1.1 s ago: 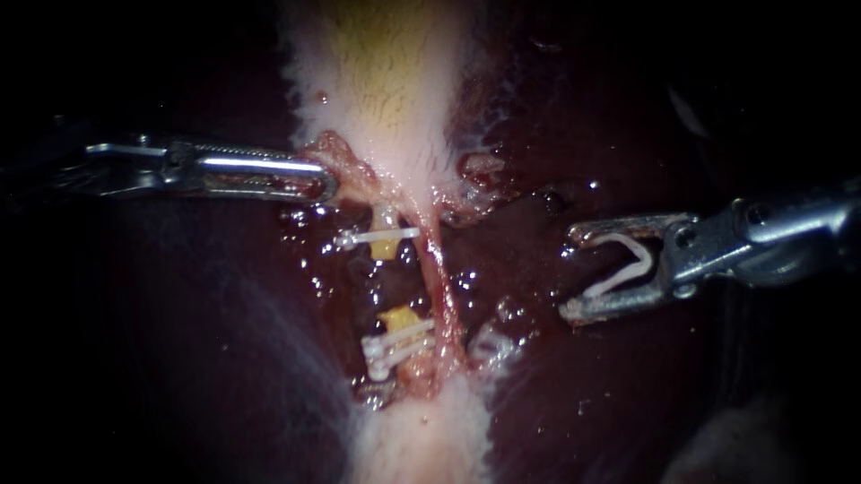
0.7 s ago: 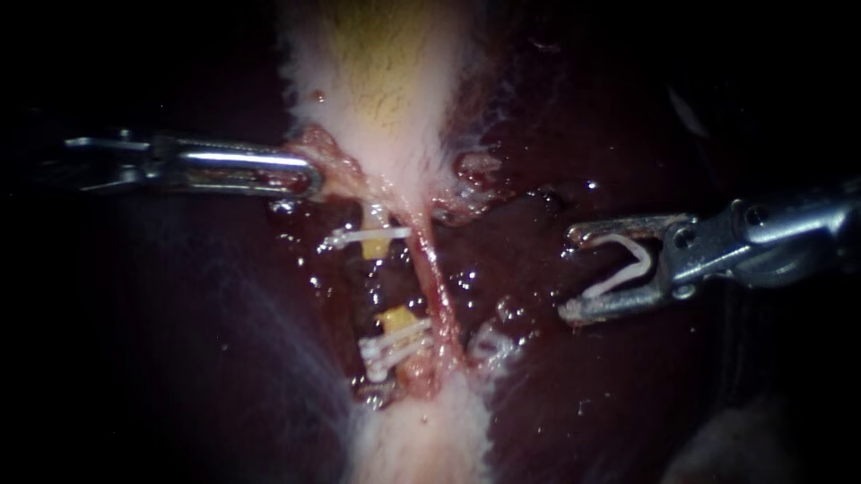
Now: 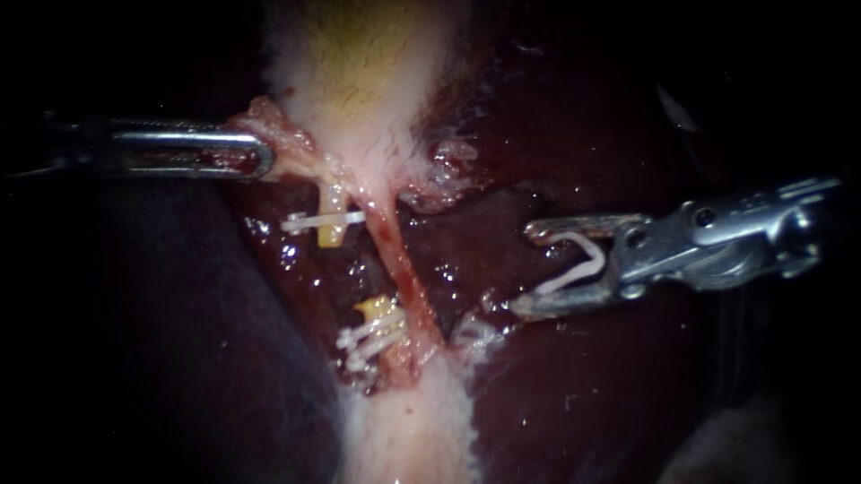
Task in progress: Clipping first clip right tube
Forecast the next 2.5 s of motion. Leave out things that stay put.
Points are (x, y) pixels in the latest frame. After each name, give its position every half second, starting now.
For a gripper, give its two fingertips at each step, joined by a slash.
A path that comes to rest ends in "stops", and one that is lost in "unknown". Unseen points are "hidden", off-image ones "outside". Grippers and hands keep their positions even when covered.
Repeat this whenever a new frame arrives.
white surgical clip: (574, 261) (471, 269) (406, 283) (390, 321) (408, 367) (403, 372)
reddish tissue tube: (402, 276) (399, 278) (388, 279) (377, 286) (389, 293) (388, 293)
right gripper: (526, 230)/(513, 308) (431, 243)/(413, 313) (366, 262)/(347, 328) (343, 305)/(331, 369) (365, 356)/(354, 415) (351, 369)/(347, 409)

